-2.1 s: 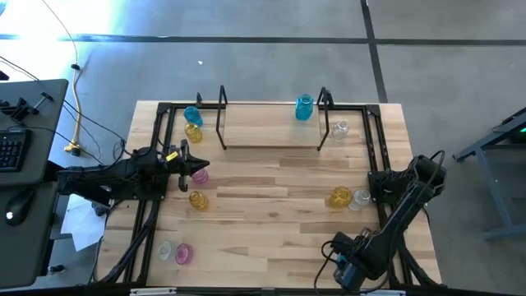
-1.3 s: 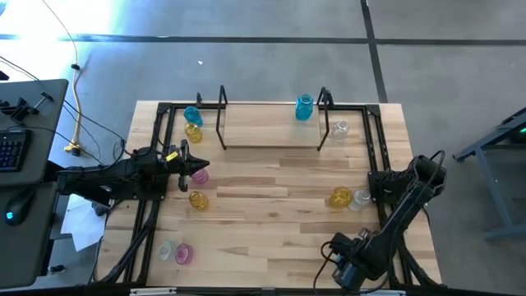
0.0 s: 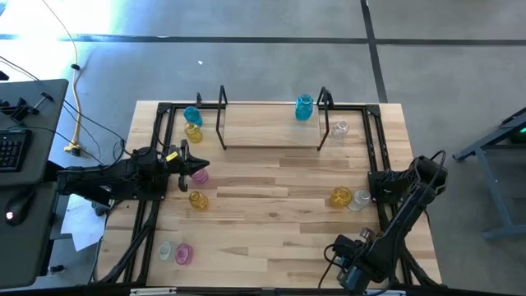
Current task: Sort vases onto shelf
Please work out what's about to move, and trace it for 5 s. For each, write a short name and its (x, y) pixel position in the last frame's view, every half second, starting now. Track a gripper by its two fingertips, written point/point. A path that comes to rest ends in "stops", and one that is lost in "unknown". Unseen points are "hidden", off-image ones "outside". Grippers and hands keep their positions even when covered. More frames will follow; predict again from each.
blue glass vase: (347, 265) hidden hidden hidden (301, 192) (298, 178) (297, 163) (299, 136) (305, 125) stops
robot's left gripper: (210, 163)/(210, 163) (210, 163)/(210, 163) (210, 163)/(210, 163) (210, 163)/(210, 163) (210, 164)/(210, 164) (210, 161)/(210, 161) (209, 155)/(209, 155) stops
robot's right gripper: (350, 261)/(353, 256) (344, 257)/(347, 251) (333, 247)/(335, 241) (315, 221)/(316, 215) (303, 188)/(304, 183) (299, 173)/(301, 167) (299, 163)/(300, 158) (301, 133)/(302, 127) (306, 123)/(307, 117) (305, 122)/(306, 116) (306, 123)/(308, 113)

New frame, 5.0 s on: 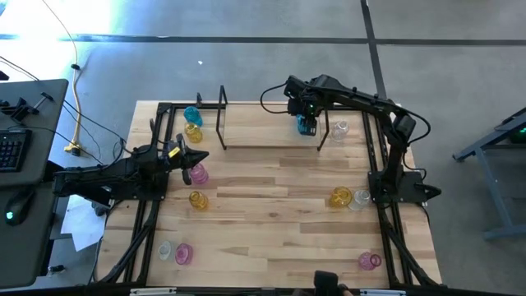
robot's right gripper: (306, 123)/(308, 113) (299, 116)/(301, 107) (303, 138)/(303, 137) (304, 135)/(304, 135) (304, 130)/(304, 130) (297, 122)/(297, 122) (308, 94)/(309, 91) (307, 95)/(310, 88) (306, 96)/(309, 90) stops

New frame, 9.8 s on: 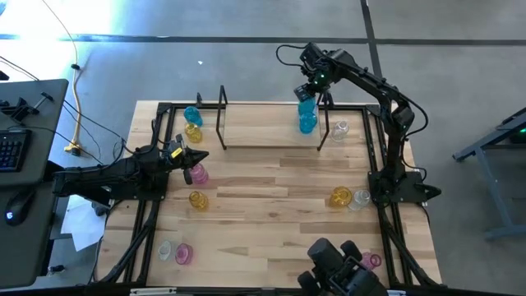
robot's right gripper: (307, 95)/(313, 92) (307, 96)/(313, 93) (308, 97)/(313, 93) (308, 96)/(314, 93) (307, 98)/(314, 93) (304, 93)/(311, 87) (303, 90)/(307, 85) (301, 125)/(301, 125) (308, 130)/(308, 130) (307, 127)/(307, 127) (290, 138)/(290, 138)

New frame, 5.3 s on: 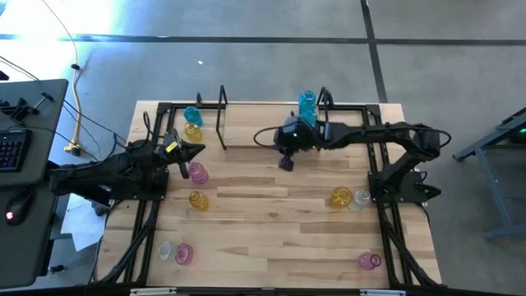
blue glass vase: (193, 116) (193, 116) hidden hidden (194, 116) (193, 114) (186, 103) (197, 103) (223, 130) (258, 162) (275, 173)
robot's left gripper: (206, 145)/(206, 145) (201, 122)/(201, 122) (193, 113)/(194, 114) (188, 109)/(193, 113) (189, 108)/(194, 112) (190, 113)/(190, 113) (179, 100)/(180, 100) (186, 93)/(187, 93) (217, 124)/(218, 125) (259, 160)/(259, 161) (274, 166)/(274, 167)
robot's right gripper: (271, 147)/(271, 147) (267, 149)/(267, 149) (267, 151)/(267, 151) (267, 157)/(267, 157) (267, 157)/(267, 157) (267, 157)/(267, 157) (268, 157)/(268, 157) (280, 155)/(280, 155) (290, 157)/(290, 157) (296, 169)/(296, 169) (300, 166)/(300, 166)

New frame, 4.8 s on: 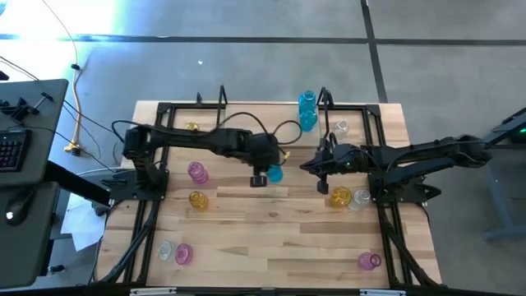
blue glass vase: (274, 172) (277, 174) (278, 174) (276, 173) (275, 172) (275, 172) (275, 172) (277, 168) (293, 148) (299, 137) (298, 136)
robot's left gripper: (271, 164)/(271, 165) (276, 167)/(276, 169) (276, 165)/(276, 172) (277, 163)/(277, 170) (279, 164)/(278, 166) (254, 154)/(254, 154) (245, 153)/(245, 153) stops
robot's right gripper: (300, 167)/(300, 167) (299, 164)/(299, 164) (299, 164)/(299, 164) (299, 163)/(299, 163) (293, 170)/(295, 162) (273, 174)/(278, 160) (268, 171)/(273, 160) (272, 164)/(274, 160) (294, 133)/(298, 130) (298, 128)/(302, 125) (293, 127)/(296, 124)

